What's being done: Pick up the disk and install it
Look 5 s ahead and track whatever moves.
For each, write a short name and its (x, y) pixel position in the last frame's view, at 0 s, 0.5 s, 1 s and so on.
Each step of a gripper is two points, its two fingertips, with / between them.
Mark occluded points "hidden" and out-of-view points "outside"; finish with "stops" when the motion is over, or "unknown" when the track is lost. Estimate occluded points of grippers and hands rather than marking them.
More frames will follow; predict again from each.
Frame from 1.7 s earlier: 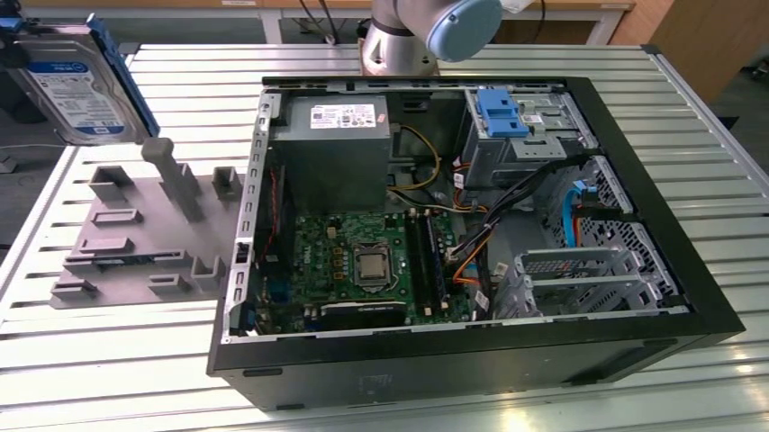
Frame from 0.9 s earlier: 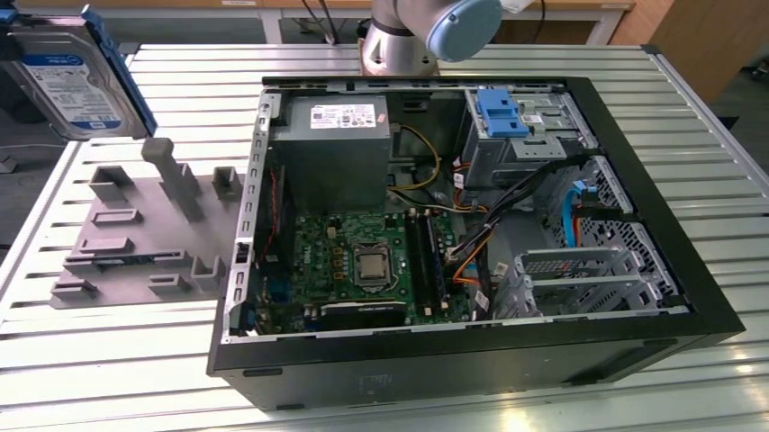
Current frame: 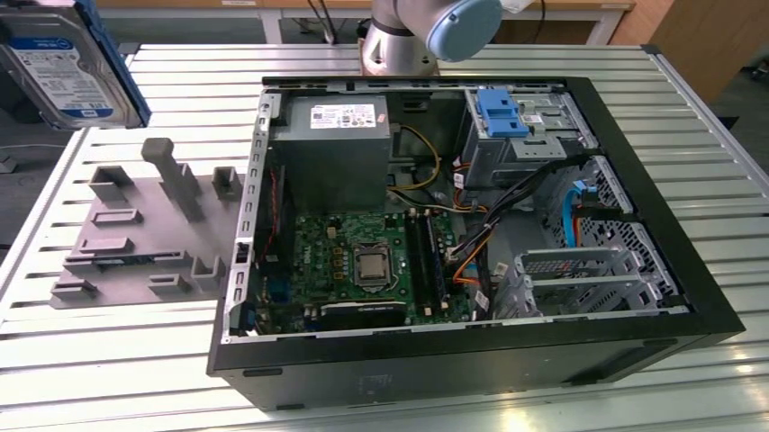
hard disk in blue caddy: (73, 68) (67, 59) (61, 50) (55, 40) (49, 32) (44, 25) (41, 20) (55, 19) (76, 19) (100, 19) (124, 19)
gripper: (20, 29)/(7, 44) (11, 17)/outside (2, 4)/outside outside outside outside outside outside outside outside outside

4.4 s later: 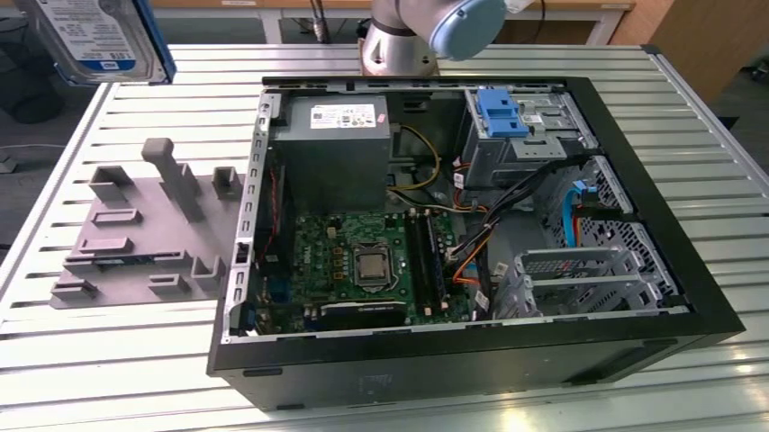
hard disk in blue caddy: (95, 19) (119, 19) (144, 19) (167, 18) (190, 18) (214, 18) (238, 17) (259, 17) (280, 17) (302, 16) (325, 16)

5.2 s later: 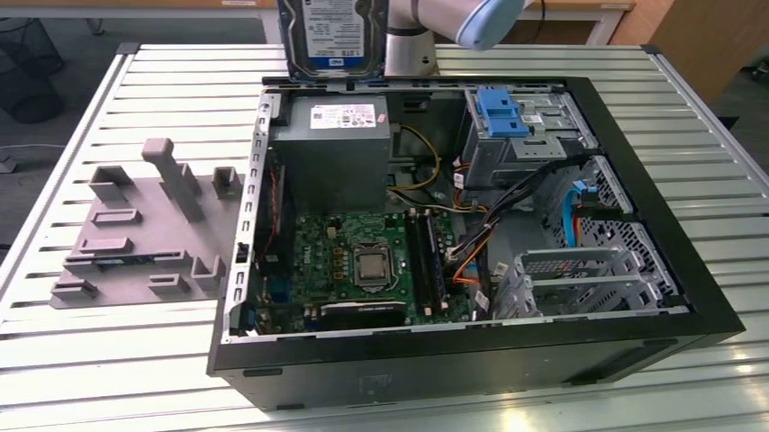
hard disk in blue caddy: (334, 16) (359, 14) (372, 15) (376, 17) (379, 23) (379, 32) (380, 40) (381, 47) (383, 54) (383, 59) (384, 66)
gripper: outside outside outside outside outside outside outside/(347, 3) outside/(348, 10) (347, 0)/(348, 16) (348, 6)/(349, 22) (349, 12)/(349, 28)

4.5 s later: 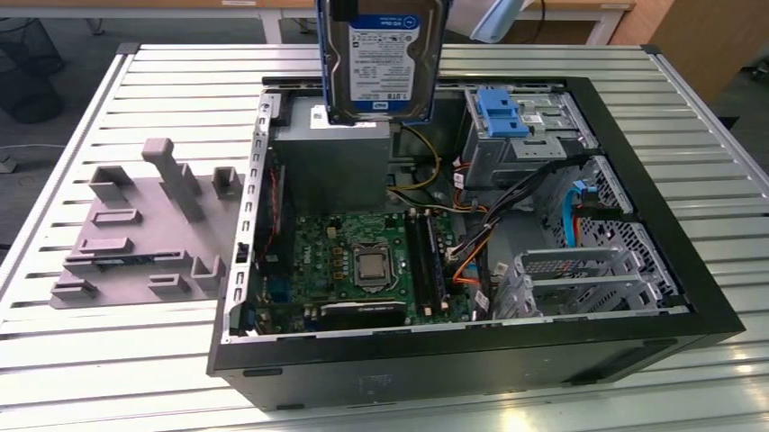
hard disk in blue caddy: (383, 59) (384, 66) (385, 73) (386, 80) (387, 88) (388, 95) (389, 102) (391, 110) (392, 118) (393, 125) (394, 132)
gripper: (348, 6)/(349, 22) (349, 12)/(349, 28) (349, 18)/(349, 34) (350, 24)/(350, 41) (350, 30)/(350, 48) (351, 37)/(351, 55) (351, 44)/(351, 62) (352, 52)/(352, 71) (352, 57)/(352, 77) (352, 60)/(352, 81) (353, 63)/(352, 84)

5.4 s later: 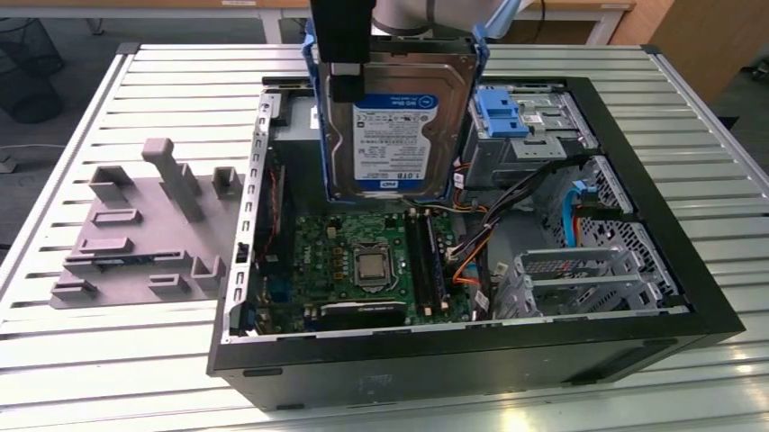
hard disk in blue caddy: (395, 138) (410, 144) (421, 145) (427, 145) (430, 145) (430, 143) (429, 134) (426, 123) (425, 115) stops
gripper: (354, 75)/(353, 98) (366, 82)/(367, 105) (382, 83)/(384, 106) (388, 83)/(390, 106) (389, 83)/(391, 106) (389, 82)/(391, 105) (388, 75)/(390, 97) (386, 63)/(388, 84) (385, 55)/(387, 75) stops

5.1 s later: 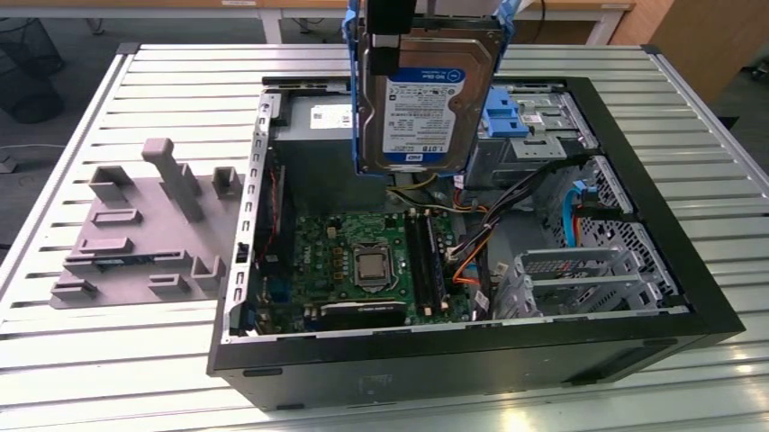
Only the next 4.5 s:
hard disk in blue caddy: (424, 112) (424, 111) (424, 110) (424, 110) (425, 113) (426, 120) (430, 132) (447, 136) (464, 140) (470, 152)
gripper: (385, 54)/(387, 73) (385, 53)/(387, 73) (385, 53)/(386, 72) (385, 53)/(386, 72) (385, 53)/(386, 72) (386, 60)/(388, 81) (389, 72)/(391, 93) (407, 76)/(410, 98) (425, 80)/(429, 102) (430, 90)/(434, 114)

